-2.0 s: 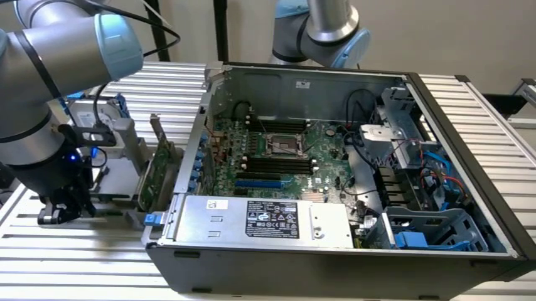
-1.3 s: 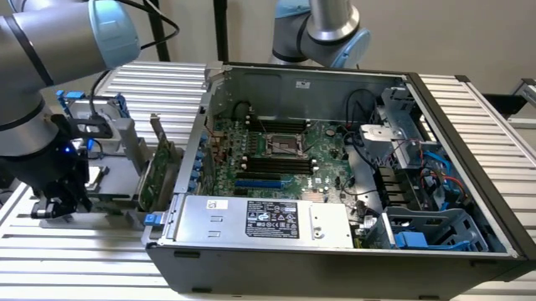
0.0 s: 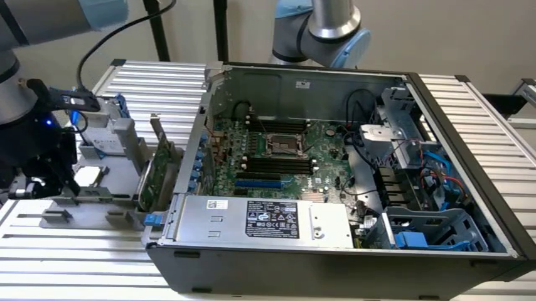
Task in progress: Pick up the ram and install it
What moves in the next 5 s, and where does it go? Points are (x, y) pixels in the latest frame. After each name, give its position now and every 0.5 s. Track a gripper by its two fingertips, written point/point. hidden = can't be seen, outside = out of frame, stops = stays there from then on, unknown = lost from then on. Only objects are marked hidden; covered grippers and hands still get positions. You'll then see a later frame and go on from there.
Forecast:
green RAM stick: (64, 192) (62, 186) (64, 180) (73, 174) (84, 167) (98, 159) (111, 152) (124, 146) (137, 139) (153, 138) (170, 138)
gripper: (73, 192)/(73, 192) (70, 186)/(70, 186) (73, 180)/(73, 180) (81, 173)/(81, 173) (91, 167)/(91, 167) (103, 160)/(103, 160) (116, 153)/(116, 153) (130, 145)/(130, 145) (144, 138)/(144, 138) (160, 136)/(160, 136) (176, 137)/(176, 137)

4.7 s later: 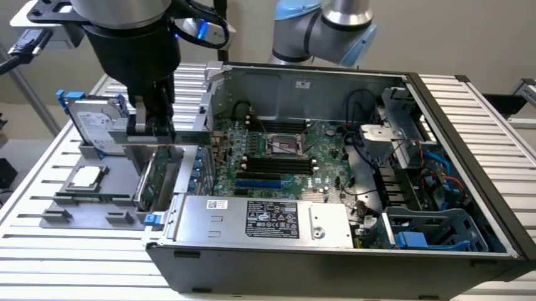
green RAM stick: (160, 138) (177, 138) (194, 138) (211, 139) (228, 139) (245, 140) (263, 142) (277, 144) (283, 140) (286, 136) (286, 134)
gripper: (166, 136)/(166, 136) (183, 137)/(183, 137) (199, 138)/(199, 138) (216, 138)/(216, 138) (232, 139)/(232, 139) (248, 140)/(248, 140) (266, 143)/(266, 143) (281, 144)/(281, 144) (289, 141)/(289, 141) (291, 137)/(291, 137) (290, 132)/(290, 132)

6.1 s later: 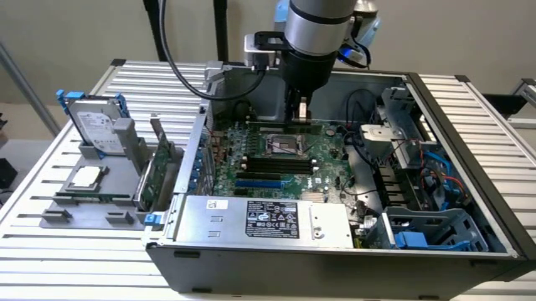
green RAM stick: (285, 128) (285, 129) (285, 129) (285, 129) (284, 131) (283, 134) (283, 136) (282, 139) (281, 142) (281, 146) (280, 150)
gripper: (288, 130)/(288, 130) (288, 131)/(288, 131) (288, 131)/(288, 131) (288, 131)/(288, 131) (288, 132)/(288, 132) (288, 135)/(288, 135) (286, 138)/(286, 138) (285, 141)/(285, 141) (283, 144)/(283, 144) (283, 148)/(283, 148) (283, 152)/(283, 152)

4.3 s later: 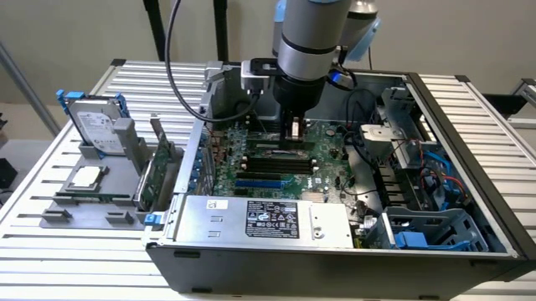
green RAM stick: (281, 145) (280, 149) (280, 152) (280, 155) (280, 158) (280, 159) stops
gripper: (283, 147)/(283, 147) (283, 150)/(283, 150) (283, 154)/(283, 154) (282, 157)/(282, 157) (283, 160)/(283, 160) (283, 161)/(283, 161) stops

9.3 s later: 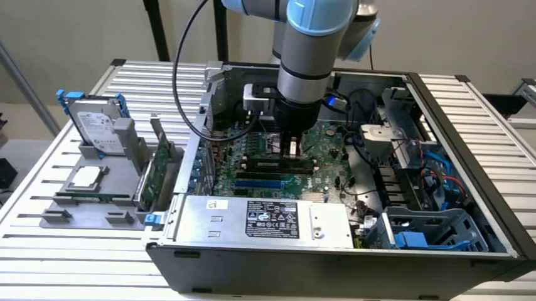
gripper: (283, 166)/(283, 166) (283, 151)/(284, 176) (283, 145)/(285, 177) (284, 139)/(286, 170) (284, 156)/(284, 156) (284, 156)/(284, 156) (284, 156)/(284, 156) (284, 156)/(284, 156) (283, 158)/(283, 158) (282, 161)/(282, 161) (281, 164)/(281, 164)

